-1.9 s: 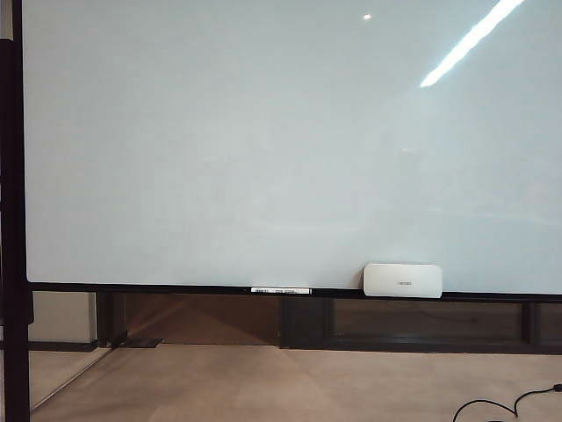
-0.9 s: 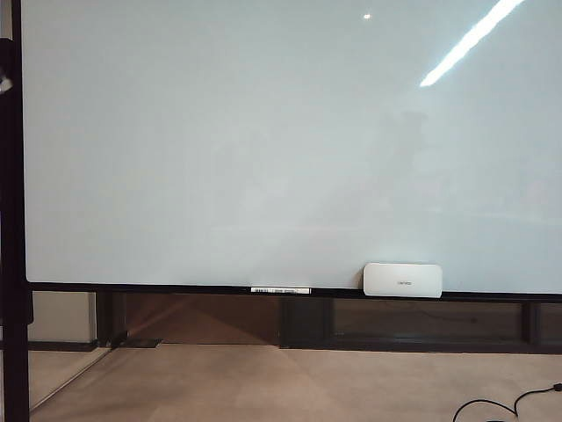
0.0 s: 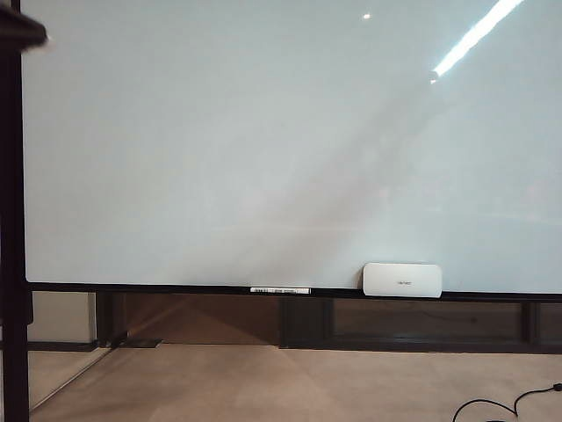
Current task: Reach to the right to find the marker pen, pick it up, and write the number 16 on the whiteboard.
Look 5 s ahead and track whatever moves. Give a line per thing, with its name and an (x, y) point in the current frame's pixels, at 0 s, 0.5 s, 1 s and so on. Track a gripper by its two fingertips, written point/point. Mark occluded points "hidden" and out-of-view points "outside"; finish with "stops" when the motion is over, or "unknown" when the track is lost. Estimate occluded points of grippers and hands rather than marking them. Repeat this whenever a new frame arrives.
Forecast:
robot's left gripper: (84, 49)/(84, 49) (127, 122)/(127, 122) (194, 120)/(194, 120) (229, 140)/(229, 140) (225, 178)/(225, 178) (230, 179)/(230, 179) (228, 187)/(228, 187) (226, 191)/(226, 191) (225, 197)/(225, 197) stops

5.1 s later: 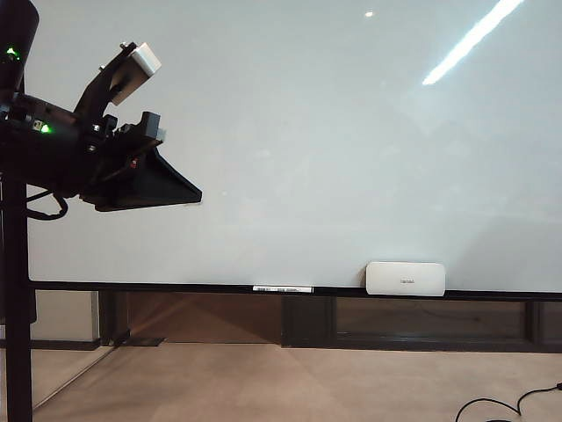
robot's left gripper: (223, 202)/(223, 202) (223, 206)/(223, 206) (222, 208)/(222, 208) (222, 208)/(222, 208) (222, 212)/(222, 212) (222, 212)/(222, 212) (219, 176)/(219, 176) (181, 58)/(181, 58) outside outside outside

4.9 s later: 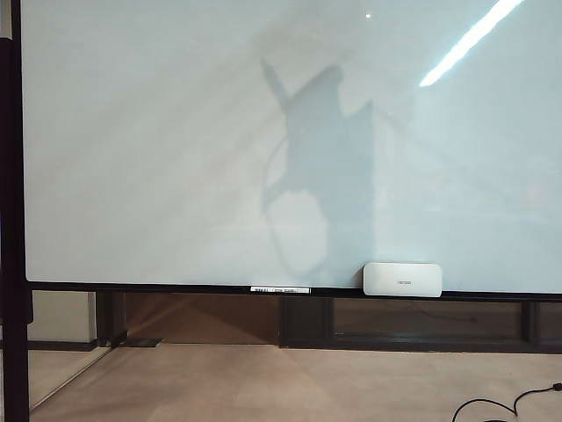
white marker pen: hidden hidden (278, 4) hidden hidden hidden hidden (293, 9) (293, 36) (292, 62) (271, 35)
robot's right gripper: outside outside (287, 2)/(295, 3) outside outside outside outside (305, 24)/(313, 24) (305, 70)/(313, 70) (306, 98)/(313, 97) (294, 80)/(302, 80)

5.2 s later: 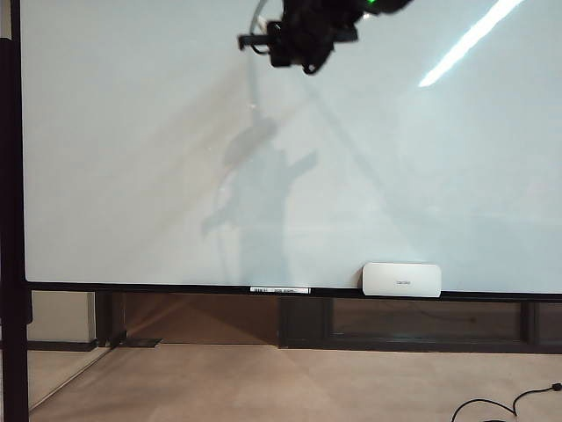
white marker pen: (264, 25) hidden hidden hidden hidden hidden hidden hidden (339, 6) (339, 13) (337, 51)
robot's right gripper: (275, 59)/(284, 59) outside outside outside outside (359, 9)/(367, 10) (359, 12)/(367, 13) (358, 16)/(366, 17) (342, 25)/(350, 26) (340, 27)/(347, 29) (345, 71)/(352, 73)

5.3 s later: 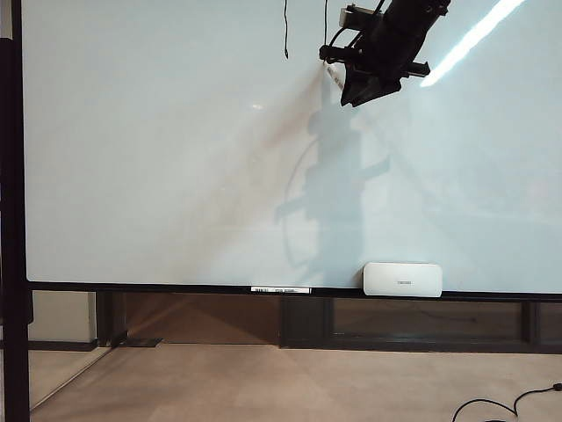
white marker pen: (336, 79) (362, 70) (361, 54) (361, 48) (350, 46) (338, 44) (338, 46) (341, 47) (349, 48) (353, 48) hidden
robot's right gripper: (345, 101)/(352, 103) (370, 96)/(378, 96) (366, 80)/(374, 80) (365, 74)/(373, 74) (348, 70)/(356, 71) (340, 69)/(347, 71) (338, 72)/(345, 73) (342, 72)/(349, 73) (355, 76)/(363, 76) (360, 55)/(368, 55) outside

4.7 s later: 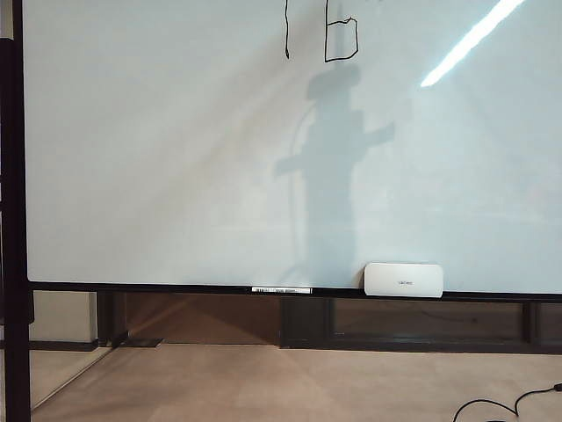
robot's right gripper: outside/(376, 0) outside outside outside outside outside outside outside outside outside outside

